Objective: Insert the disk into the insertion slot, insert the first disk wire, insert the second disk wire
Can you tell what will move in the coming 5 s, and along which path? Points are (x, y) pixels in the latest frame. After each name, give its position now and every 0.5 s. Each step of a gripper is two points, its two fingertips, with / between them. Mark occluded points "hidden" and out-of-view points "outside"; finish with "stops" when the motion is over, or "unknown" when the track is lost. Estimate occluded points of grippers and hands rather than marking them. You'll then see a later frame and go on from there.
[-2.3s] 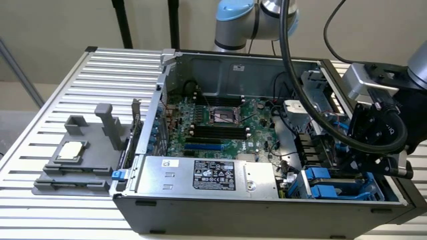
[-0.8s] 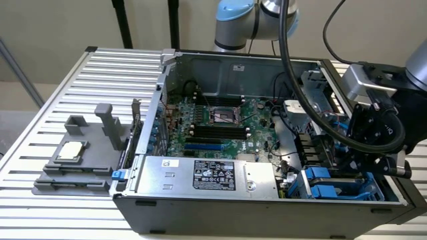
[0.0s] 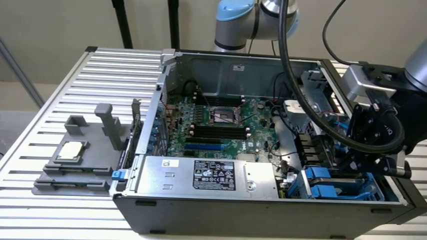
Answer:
gripper: (346, 168)/(347, 171) (346, 168)/(347, 171) (346, 169)/(347, 172) (348, 166)/(349, 170) (354, 156)/(357, 164) (359, 148)/(363, 156) (346, 146)/(349, 154) (340, 140)/(342, 147) (339, 142)/(342, 149) (338, 145)/(341, 151) (337, 145)/(340, 152)

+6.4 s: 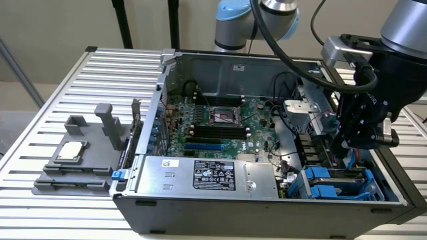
gripper: (338, 150)/(339, 153) (337, 152)/(338, 155) (339, 156)/(340, 158) (340, 159)/(341, 162) (340, 162)/(342, 165) (341, 163)/(343, 167) (340, 165)/(341, 168) stops

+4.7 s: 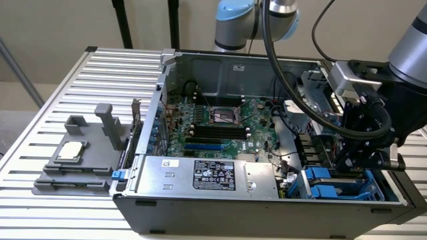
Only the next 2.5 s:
gripper: (341, 166)/(342, 169) (341, 169)/(343, 172) (341, 169)/(343, 173) (341, 166)/(345, 174) (338, 164)/(341, 172) (332, 165)/(335, 172)

